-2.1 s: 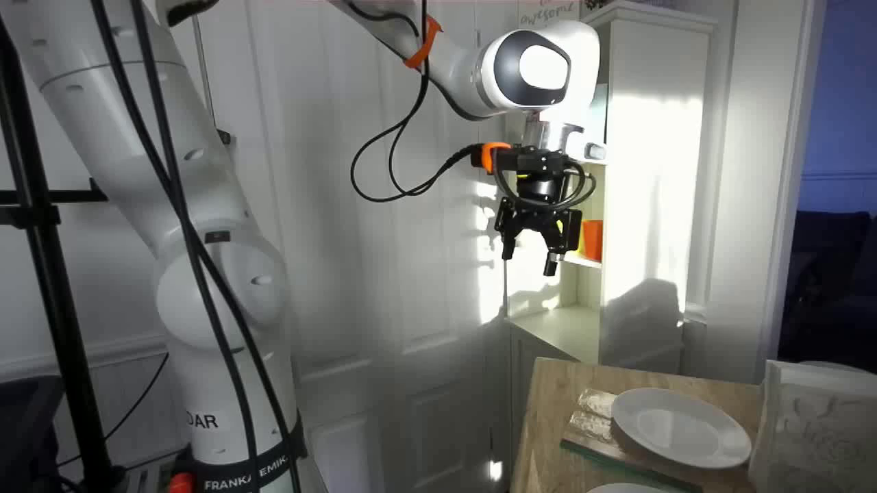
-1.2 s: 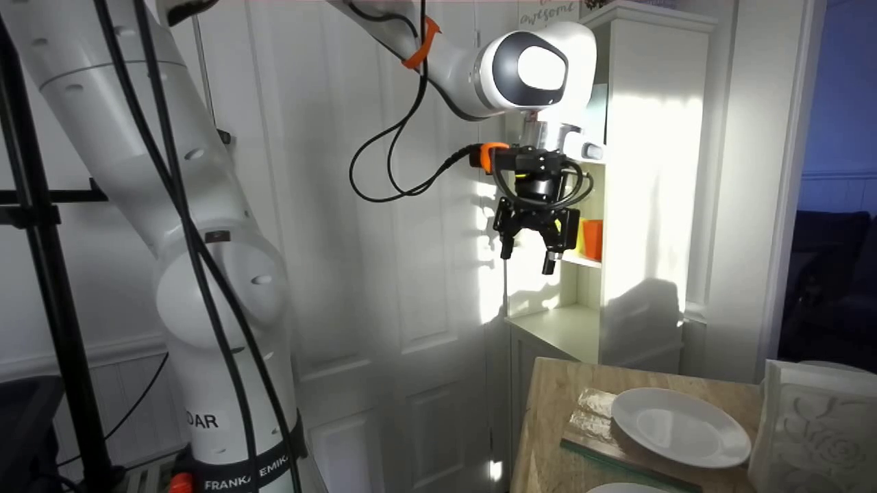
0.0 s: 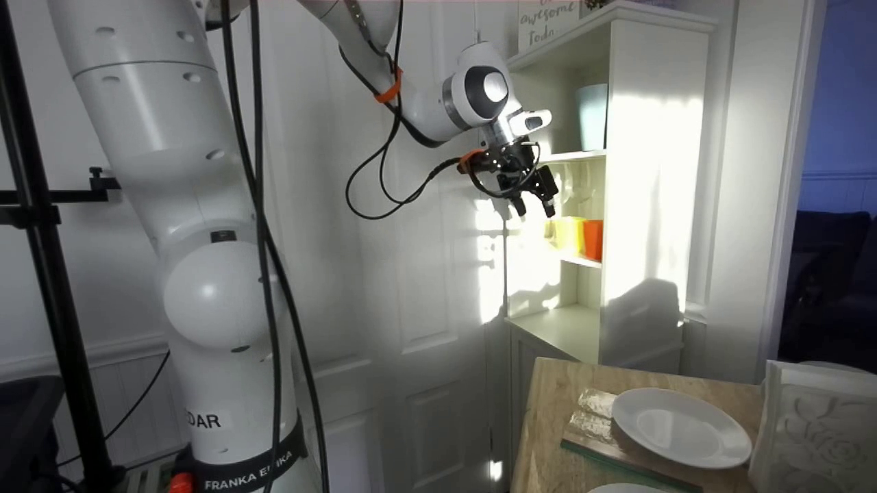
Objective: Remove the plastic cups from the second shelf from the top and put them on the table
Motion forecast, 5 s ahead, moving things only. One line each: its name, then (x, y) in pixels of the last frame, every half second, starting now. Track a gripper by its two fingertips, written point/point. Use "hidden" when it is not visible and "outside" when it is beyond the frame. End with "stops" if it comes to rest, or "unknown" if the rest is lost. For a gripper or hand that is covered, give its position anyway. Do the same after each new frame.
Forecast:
gripper: (551, 215)/(525, 214) (565, 211)/(537, 210) (568, 206)/(541, 204) (570, 203)/(543, 201) (591, 199)/(565, 194) (597, 211)/(572, 204) (601, 215)/(578, 206) (603, 223)/(583, 215) (604, 227)/(591, 222) stops

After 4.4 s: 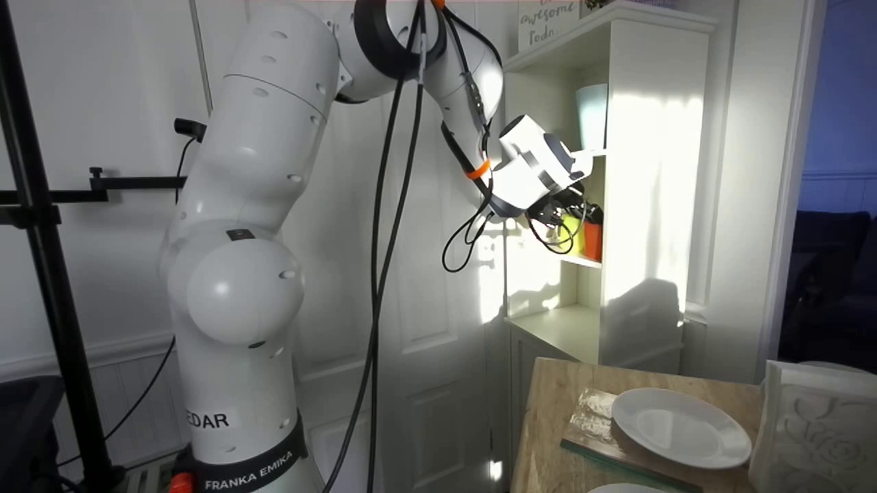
orange plastic cup: (599, 240) (599, 237) (599, 234) (596, 235) (584, 236) (569, 238) (554, 239) (556, 238) (586, 242) (625, 268) (689, 286)
yellow plastic cup: (574, 236) (576, 234) (578, 233) (578, 234) (571, 235) (557, 236) (543, 238) (546, 238) (582, 241) (624, 265) (699, 275)
gripper: (603, 231)/(588, 224) (601, 230)/(590, 225) (592, 225)/(589, 224) (591, 225)/(589, 224) (583, 226)/(582, 225) (569, 227)/(568, 227) (551, 231)/(550, 231) (552, 225)/(551, 225) (586, 221)/(586, 220) (633, 253)/(634, 251) (697, 268)/(699, 265)

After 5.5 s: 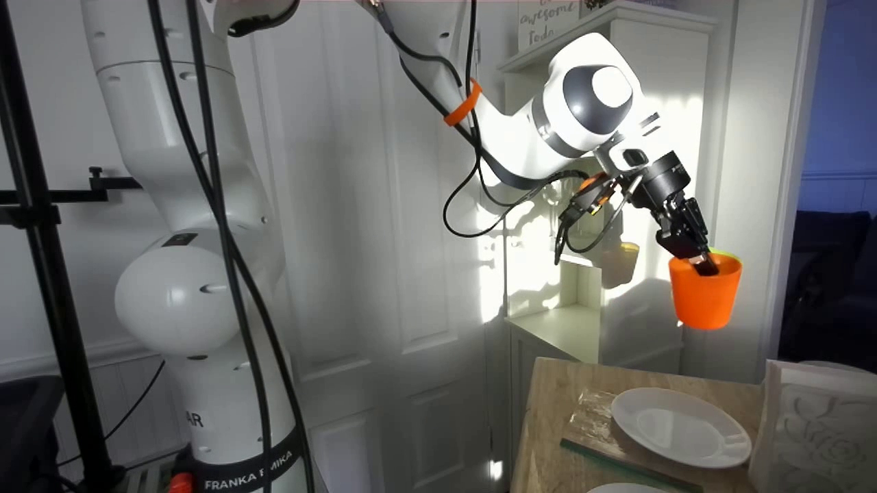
orange plastic cup: (704, 290) (703, 342) (735, 363) (753, 373) (768, 382) (780, 390) (785, 398) (785, 404) stops
yellow plastic cup: (704, 281) (691, 332) (711, 350) (723, 359) (734, 368) (746, 376) (751, 385) stops
gripper: (710, 273)/(711, 270) (706, 324)/(706, 322) (734, 345)/(733, 342) (740, 348)/(738, 345) (755, 360)/(752, 357) (772, 369)/(769, 366) (777, 384)/(773, 380) (783, 393)/(770, 379) (785, 401)/(756, 369) (770, 372)/(739, 341) (765, 349)/(728, 323)

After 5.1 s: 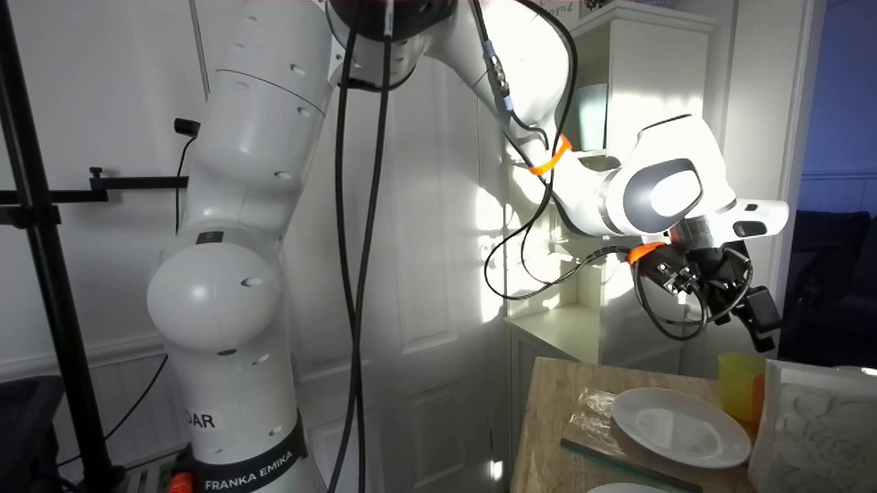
yellow plastic cup: (745, 388) (745, 388) (745, 388) (744, 388) (739, 388) (731, 386) (724, 381) (718, 376) stops
gripper: (763, 348)/(724, 323) (747, 353)/(701, 335) (739, 369)/(708, 358) (735, 370)/(711, 362) (720, 366)/(704, 361) (706, 361)/(695, 358) (706, 354)/(705, 353) (699, 347)/(697, 347) (700, 348)/(696, 347) (712, 349)/(681, 337) (678, 303)/(646, 286)

